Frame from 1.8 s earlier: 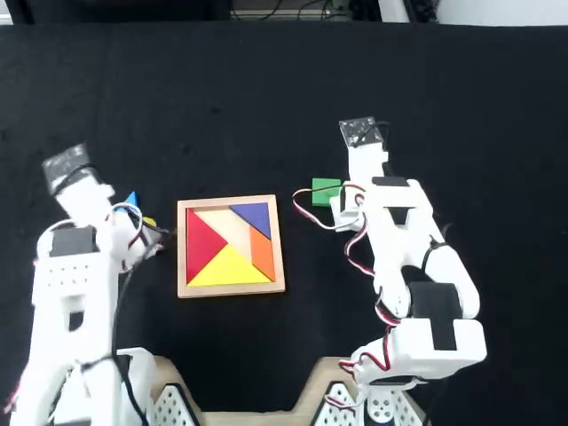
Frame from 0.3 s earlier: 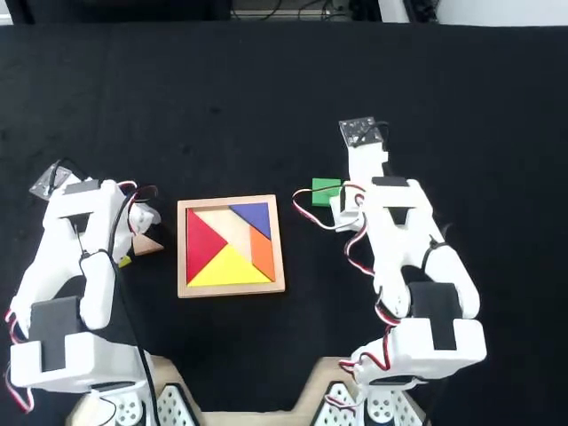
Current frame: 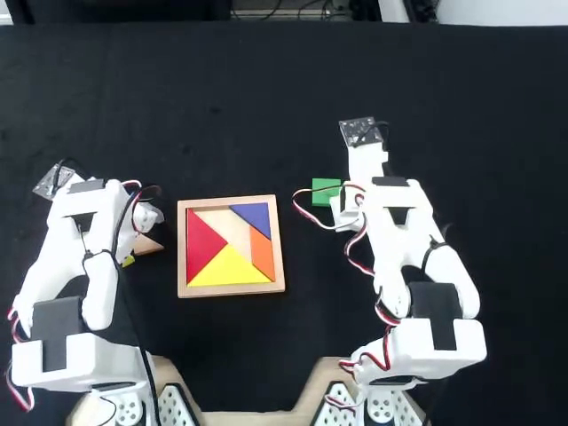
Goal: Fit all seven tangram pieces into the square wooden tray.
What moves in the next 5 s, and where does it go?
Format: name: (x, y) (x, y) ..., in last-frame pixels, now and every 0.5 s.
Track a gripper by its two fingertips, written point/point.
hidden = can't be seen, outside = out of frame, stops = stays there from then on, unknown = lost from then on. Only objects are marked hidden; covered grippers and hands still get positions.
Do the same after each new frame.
square wooden tray: (231, 246) (231, 246) (231, 246) (231, 246) (231, 246) (231, 246) (231, 246) (232, 249) (234, 255) (241, 256) (242, 256)
large red triangle: (201, 244) (201, 244) (201, 244) (201, 244) (201, 244) (201, 244) (201, 244) (203, 247) (206, 253) (214, 254) (216, 254)
large yellow triangle: (229, 271) (229, 271) (229, 271) (229, 271) (229, 271) (229, 271) (229, 271) (230, 275) (232, 281) (238, 282) (240, 282)
orange parallelogram: (262, 253) (262, 253) (262, 253) (262, 253) (262, 253) (262, 253) (262, 253) (263, 257) (266, 265) (273, 268) (274, 268)
purple triangle: (256, 216) (256, 216) (256, 216) (256, 216) (256, 216) (256, 216) (256, 216) (259, 220) (264, 227) (274, 230) (276, 231)
small tan triangle: (144, 244) (147, 240) (148, 238) (142, 237) (185, 223) (231, 231) (240, 242) (241, 245) (241, 249) (252, 255) (256, 254)
left gripper: (128, 262)/(149, 231) (131, 254)/(150, 229) (132, 251)/(149, 228) (128, 241)/(147, 226) (174, 217)/(203, 207) (218, 222)/(249, 220) (225, 234)/(254, 237) (226, 238)/(253, 241) (228, 242)/(254, 246) (228, 248)/(263, 253) (218, 224)/(258, 221)
right gripper: (357, 226)/(375, 223) (357, 226)/(375, 223) (357, 226)/(375, 223) (364, 225)/(381, 223) (397, 217)/(414, 220) (430, 211)/(446, 219) (439, 210)/(454, 219) stops

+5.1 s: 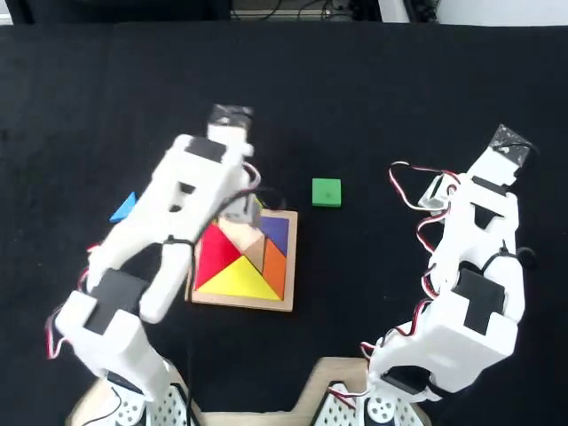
square wooden tray: (242, 256) (242, 256) (242, 256) (247, 266) (248, 268) (248, 268) (248, 268) (248, 268) (244, 267) stops
large yellow triangle: (240, 282) (240, 282) (240, 282) (244, 291) stops
orange parallelogram: (274, 268) (274, 268) (274, 268) (279, 279) (280, 282) (280, 282) (280, 282) (280, 282) (277, 278) stops
purple triangle: (276, 231) (276, 231) (276, 231) (283, 241) (285, 244) (285, 244) (285, 244) (284, 244) (276, 240) stops
small tan triangle: (257, 254) (257, 254) (257, 254) (263, 265) (264, 268) (264, 268) (264, 268) (264, 268) (260, 265) stops
left gripper: (216, 217)/(256, 213) (214, 226)/(254, 225) (212, 234)/(252, 236) (221, 244)/(261, 251) (174, 213)/(214, 212) (114, 197)/(149, 185) (77, 211)/(103, 192) (75, 211)/(98, 192) stops
right gripper: (439, 210)/(454, 219) (439, 210)/(454, 219) (439, 210)/(454, 219) (439, 210)/(454, 219) (426, 210)/(442, 217) (382, 216)/(398, 217) (325, 230)/(341, 224) (317, 237)/(333, 230) (302, 223)/(319, 215) (330, 187)/(351, 182) (326, 184)/(354, 180)

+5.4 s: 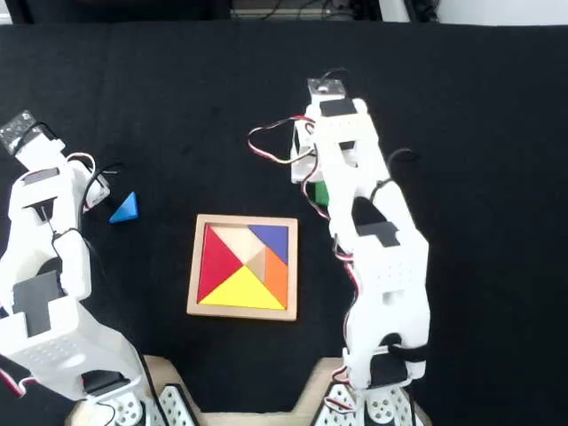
green square: (328, 193) (321, 195) (321, 196) (321, 197) (320, 197) (323, 196) (305, 206) (271, 222) (251, 256) (247, 254) (248, 247)
left gripper: (75, 211)/(98, 192) (75, 211)/(98, 192) (75, 211)/(98, 192) (75, 211)/(98, 192) (75, 211)/(98, 192) (75, 211)/(98, 192) (73, 212)/(96, 192) (69, 213)/(92, 193) (59, 215)/(80, 195) stops
right gripper: (313, 189)/(348, 185) (315, 191)/(347, 186) (316, 190)/(348, 187) (315, 187)/(348, 184) (307, 193)/(340, 188) (309, 196)/(339, 191) (291, 206)/(319, 199) (257, 226)/(283, 214) (238, 261)/(262, 244) (234, 260)/(257, 243) (234, 254)/(258, 237)

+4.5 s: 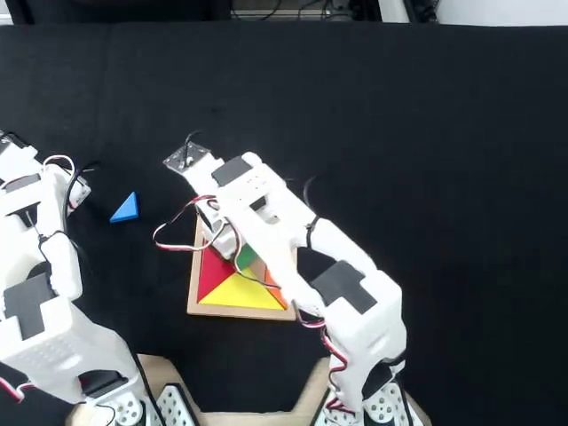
square wooden tray: (243, 266) (243, 266) (243, 266) (245, 264) (246, 263) (250, 258) (252, 256) (252, 256) (252, 256) (252, 256) (254, 261)
large red triangle: (216, 264) (216, 264) (216, 264) (217, 260) (218, 258) (222, 252) (225, 248) (225, 248) (225, 248) (225, 248) (226, 253)
large yellow triangle: (242, 292) (242, 292) (242, 292) (243, 290) (243, 288) (245, 284) (247, 280) (247, 280) (247, 280) (247, 280) (248, 286)
green square: (247, 254) (248, 247) (248, 245) (249, 243) (250, 244) (254, 239) (256, 234) (256, 233) (256, 233) (256, 233) (258, 239)
right gripper: (234, 260)/(257, 243) (234, 254)/(258, 237) (235, 253)/(260, 235) (236, 252)/(261, 233) (238, 252)/(264, 233) (241, 251)/(269, 230) (248, 232)/(276, 214) (252, 216)/(279, 201) (249, 221)/(273, 206) (245, 225)/(266, 211) (245, 232)/(264, 218)

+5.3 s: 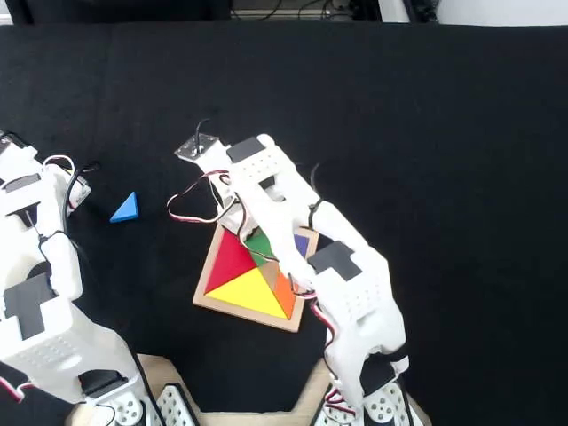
large red triangle: (229, 259) (228, 256) (224, 255) (222, 260) (221, 265) stops
orange parallelogram: (288, 287) (285, 280) (283, 271) stops
purple triangle: (294, 246) (292, 241) (284, 233) (281, 234) stops
green square: (262, 248) (260, 243) (253, 237) (251, 240) (249, 243) stops
left gripper: (59, 215)/(80, 193) (59, 215)/(80, 193) (59, 215)/(80, 193) (57, 215)/(78, 193) (56, 215)/(77, 193) (60, 214)/(84, 193) (80, 194)/(114, 192) (95, 185)/(135, 196) (103, 192)/(141, 204) (111, 202)/(146, 218) (114, 201)/(146, 219)
right gripper: (248, 237)/(265, 224) (240, 230)/(257, 217) (228, 227)/(246, 213) (265, 213)/(284, 200) (302, 199)/(321, 188) (341, 212)/(360, 206) (372, 216)/(390, 216) (383, 209)/(400, 211) stops

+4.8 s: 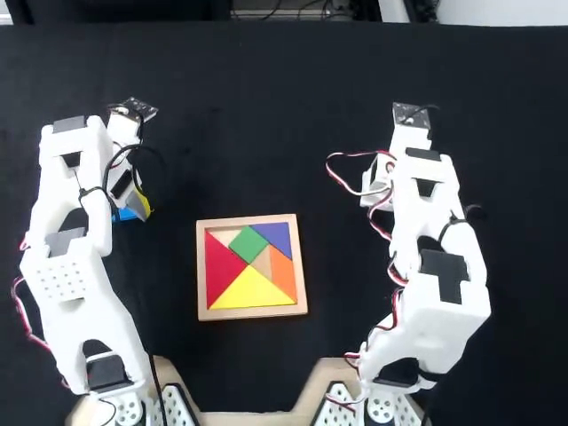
small blue triangle: (127, 209) (127, 209) (54, 232) hidden hidden hidden hidden hidden hidden hidden hidden
left gripper: (113, 201)/(146, 218) (117, 201)/(145, 219) (122, 204)/(138, 214) outside outside outside outside outside outside outside (4, 257)/(22, 258)

